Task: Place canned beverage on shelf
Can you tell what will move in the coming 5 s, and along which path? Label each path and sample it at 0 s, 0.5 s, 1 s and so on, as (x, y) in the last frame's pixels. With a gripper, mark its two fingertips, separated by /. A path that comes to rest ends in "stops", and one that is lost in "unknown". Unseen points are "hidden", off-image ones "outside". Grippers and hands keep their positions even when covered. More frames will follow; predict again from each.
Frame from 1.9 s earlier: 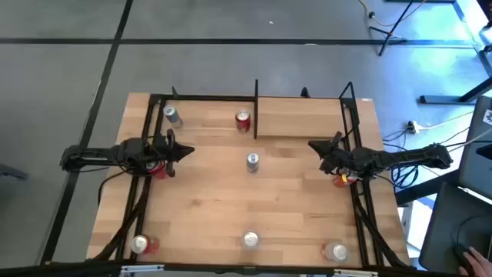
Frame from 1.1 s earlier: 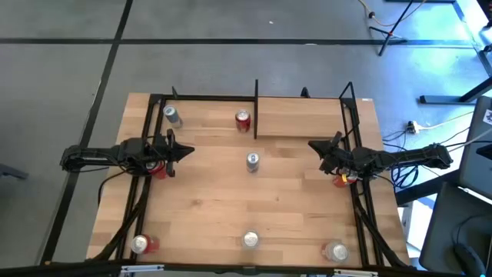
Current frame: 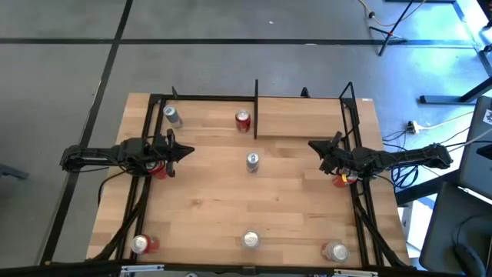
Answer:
robot's left gripper: (195, 149)/(195, 149) (195, 149)/(195, 149) (190, 138)/(190, 138) (190, 137)/(190, 137) (211, 137)/(211, 137) (229, 142)/(229, 142) (234, 136)/(235, 139) (251, 139)/(252, 152) (253, 146)/(255, 160) (255, 150)/(257, 163) (255, 151)/(256, 164)

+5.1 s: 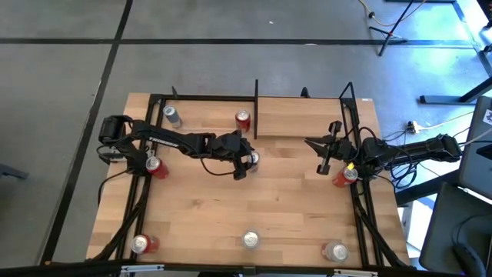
slim silver can: (252, 162) (261, 147) (270, 132) (276, 116) (272, 111) (270, 114) (270, 112) stops
robot's left gripper: (255, 151)/(256, 163) (256, 152)/(257, 161) (273, 132)/(274, 143) (279, 105)/(281, 115) (275, 100)/(277, 109) (275, 105)/(276, 113) (273, 102)/(275, 111) (276, 92)/(279, 106) (249, 92)/(253, 106) (199, 88)/(209, 100) (169, 96)/(183, 103)

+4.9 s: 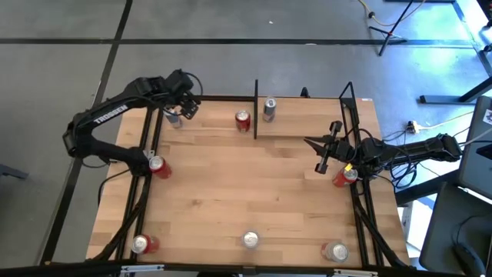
slim silver can: (173, 116) (173, 116) (173, 116) (173, 117) (181, 118) (216, 139) hidden hidden hidden (253, 175) (253, 175)
robot's left gripper: (175, 94)/(188, 103) (161, 102)/(175, 107) (163, 104)/(176, 109) (166, 110)/(179, 115) (174, 113)/(181, 118) (211, 130)/(215, 138) (244, 155)/(245, 165) (252, 163)/(253, 173) (256, 164)/(256, 176) (249, 157)/(249, 172) (236, 157)/(237, 173)

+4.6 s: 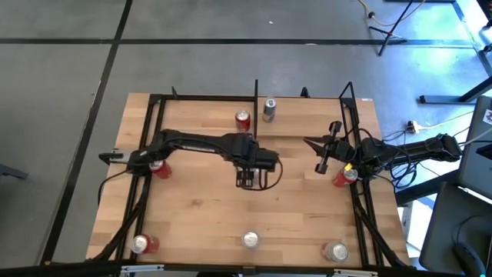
slim silver can: (253, 175) (253, 175) (253, 175) (253, 175) (253, 175) (253, 175) (255, 171) (266, 152) (270, 132) (268, 123) (268, 122)
robot's left gripper: (247, 154)/(247, 170) (236, 158)/(237, 174) (233, 161)/(234, 176) (232, 165)/(232, 180) stops
robot's right gripper: (304, 139)/(305, 138) (300, 145)/(301, 143) (280, 153)/(280, 152) (267, 174)/(268, 165) (260, 182)/(261, 163) (250, 184)/(251, 165) (247, 178)/(248, 168) (259, 156)/(262, 145) (264, 131)/(268, 121) (262, 124)/(266, 116) (262, 124)/(266, 115)

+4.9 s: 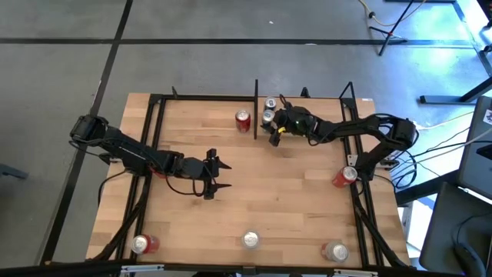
red soda can: (243, 122) (243, 122) (243, 122) (243, 122) (243, 122) (243, 122) (243, 122) (243, 122) (243, 123) (243, 134) (245, 167)
robot's left gripper: (232, 169)/(232, 184) (232, 169)/(232, 184) (232, 169)/(232, 184) (234, 166)/(234, 181) (233, 139)/(238, 152) (233, 107)/(243, 122) (239, 106)/(251, 119) (238, 107)/(249, 119) (239, 110)/(248, 120) (242, 120)/(247, 129) (249, 159)/(246, 170)
robot's right gripper: (262, 124)/(266, 115) (261, 125)/(267, 113) (265, 120)/(272, 107) (277, 117)/(283, 103) (271, 138)/(274, 122) (272, 134)/(276, 119) (272, 134)/(276, 119) (272, 134)/(276, 118) (272, 134)/(276, 118) (272, 135)/(276, 120) (271, 162)/(269, 145)

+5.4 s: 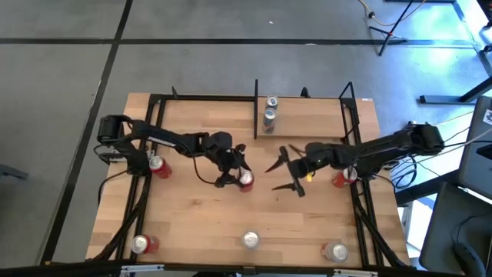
robot's left gripper: (251, 172)/(245, 183) (253, 170)/(247, 185) (247, 159)/(243, 177) (235, 171)/(235, 188) (238, 165)/(242, 180) (236, 161)/(241, 176) stops
robot's right gripper: (271, 189)/(265, 173) (265, 189)/(260, 174) (261, 180)/(260, 164) (260, 169)/(263, 154) (254, 170)/(256, 156) (256, 174)/(258, 160) (257, 179)/(258, 165) (250, 185)/(249, 170) (247, 186)/(245, 171) (246, 188)/(245, 170) (242, 190)/(240, 172)

